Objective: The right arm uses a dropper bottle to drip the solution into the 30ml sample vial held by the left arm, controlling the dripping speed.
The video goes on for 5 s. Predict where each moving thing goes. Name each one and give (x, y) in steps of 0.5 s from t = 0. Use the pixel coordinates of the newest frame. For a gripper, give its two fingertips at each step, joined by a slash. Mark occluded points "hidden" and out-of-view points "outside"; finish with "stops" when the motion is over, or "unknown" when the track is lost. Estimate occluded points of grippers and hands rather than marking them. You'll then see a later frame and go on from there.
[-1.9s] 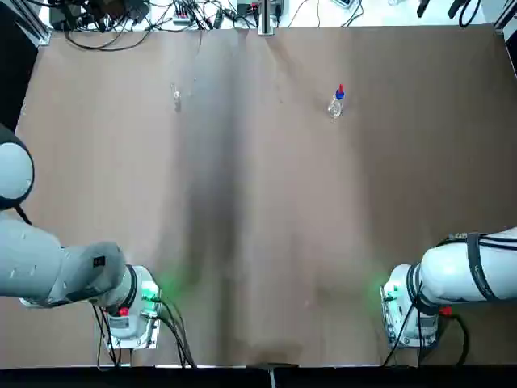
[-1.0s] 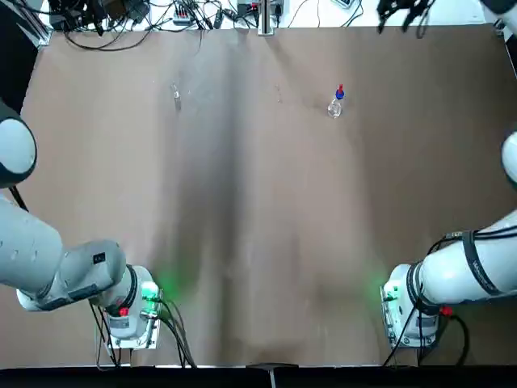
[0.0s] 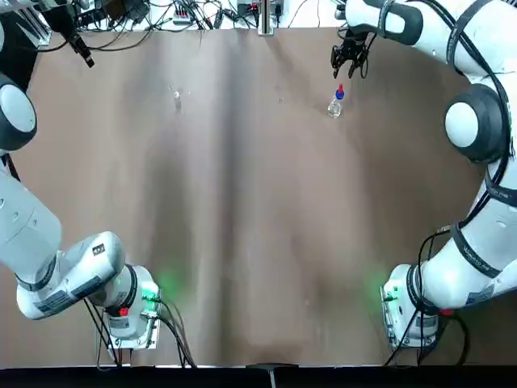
left gripper: (92, 65)/(89, 50) (107, 76)/(104, 58) (129, 84)/(127, 64) (156, 87)/(152, 65) (166, 89)/(163, 69) (173, 90)/(170, 71) (177, 94)/(174, 74) (180, 95)/(178, 76) (183, 95)/(181, 78) stops
right gripper: (335, 78)/(350, 78) (336, 83)/(349, 82) (336, 86)/(348, 85) (337, 87)/(346, 87) stops

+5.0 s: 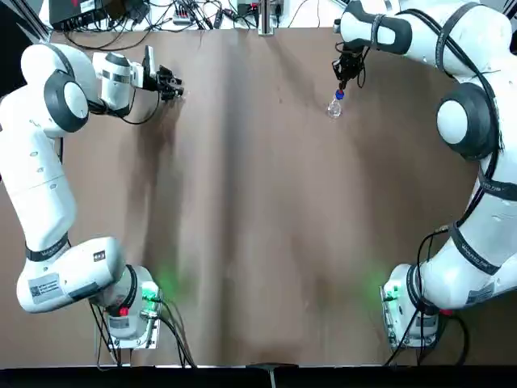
clear glass sample vial: (179, 88) (179, 88) (179, 88) (179, 86) (179, 82) (188, 72) (200, 66) (218, 67) hidden hidden hidden
dropper with red bulb: (338, 95) (338, 95) (338, 95) (340, 92) (343, 86) (345, 80) (344, 74) (339, 67) (324, 67) (309, 61) (296, 54)
left gripper: (183, 91)/(181, 82) (183, 91)/(181, 82) (183, 91)/(181, 83) (182, 89)/(181, 81) (182, 85)/(180, 78) (191, 75)/(190, 67) (204, 69)/(203, 62) (222, 71)/(221, 64) (239, 79)/(238, 71) (249, 84)/(250, 76) (253, 88)/(254, 80)
right gripper: (340, 89)/(343, 89) (340, 89)/(343, 89) (340, 89)/(343, 89) (341, 86)/(344, 86) (343, 80)/(347, 80) (346, 72)/(350, 73) (346, 65)/(350, 66) (341, 59)/(346, 60) (327, 58)/(332, 60) (313, 52)/(317, 55) (301, 45)/(304, 48)

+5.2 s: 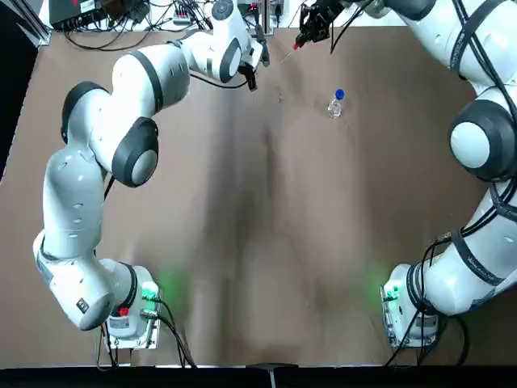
dropper with red bulb: (291, 51) (281, 54) (273, 57) (270, 62) (268, 64) (266, 66) (266, 66) (269, 65) (272, 65) (278, 60) (311, 64)
left gripper: (254, 89)/(255, 81) (255, 91)/(257, 82) (256, 91)/(258, 82) (256, 91)/(258, 82) (256, 91)/(258, 82) (256, 91)/(258, 82) (256, 91)/(258, 82) (256, 90)/(257, 82) (253, 88)/(255, 80) (245, 82)/(246, 74) (225, 72)/(224, 64)
right gripper: (296, 43)/(300, 46) (287, 47)/(290, 50) (280, 50)/(283, 54) (276, 54)/(279, 58) (274, 56)/(278, 61) (273, 58)/(276, 62) (272, 59)/(276, 63) (275, 58)/(278, 62) (278, 57)/(282, 61) (283, 51)/(287, 54) (315, 55)/(319, 57)

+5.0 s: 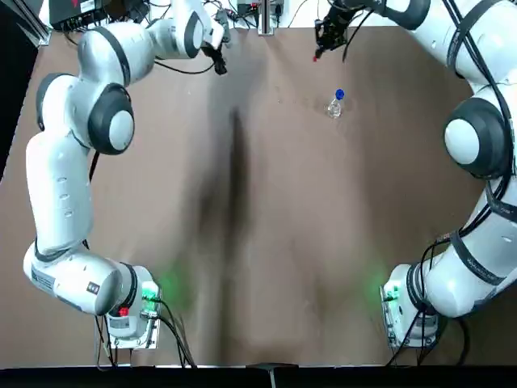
clear glass sample vial: (221, 65) (206, 67) (194, 70) (186, 74) (190, 79) (198, 84) (205, 88) stops
dropper with red bulb: (311, 64) (333, 65) (340, 66) (345, 68) (346, 73) (346, 76) (346, 78) (345, 81) (344, 83) (342, 88) (340, 92)
left gripper: (225, 72)/(224, 64) (210, 71)/(209, 64) (198, 74)/(197, 67) (189, 77)/(188, 70) (194, 82)/(193, 75) (202, 87)/(201, 79) (208, 91)/(208, 83) (212, 92)/(211, 84) (216, 93)/(215, 84) (213, 91)/(212, 79) (210, 90)/(208, 73)
right gripper: (315, 55)/(319, 57) (336, 56)/(340, 59) (342, 58)/(346, 60) (348, 60)/(352, 61) (348, 65)/(352, 66) (348, 68)/(352, 69) (348, 70)/(352, 71) (347, 73)/(351, 74) (346, 76)/(350, 77) (358, 62)/(368, 63) (370, 48)/(386, 50)

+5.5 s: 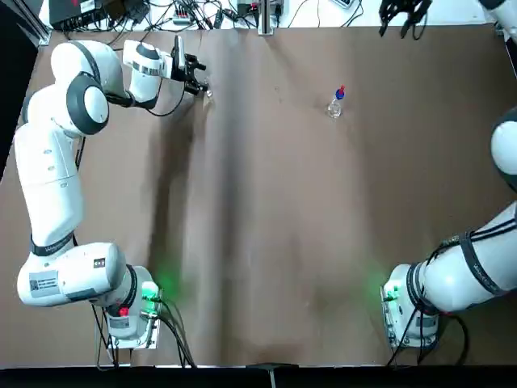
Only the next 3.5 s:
left gripper: (208, 88)/(205, 68) (192, 77)/(192, 56) (177, 60)/(174, 42) (161, 39)/(158, 22) (132, 32)/(129, 14) (117, 29)/(113, 10) (114, 27)/(111, 9) (113, 25)/(109, 7)
right gripper: (381, 36)/(402, 37) (387, 31)/(414, 33) (391, 26)/(419, 29) (396, 22)/(424, 24) (397, 31)/(426, 30) (398, 32)/(427, 31) (410, 28)/(440, 26) (422, 24)/(454, 21)

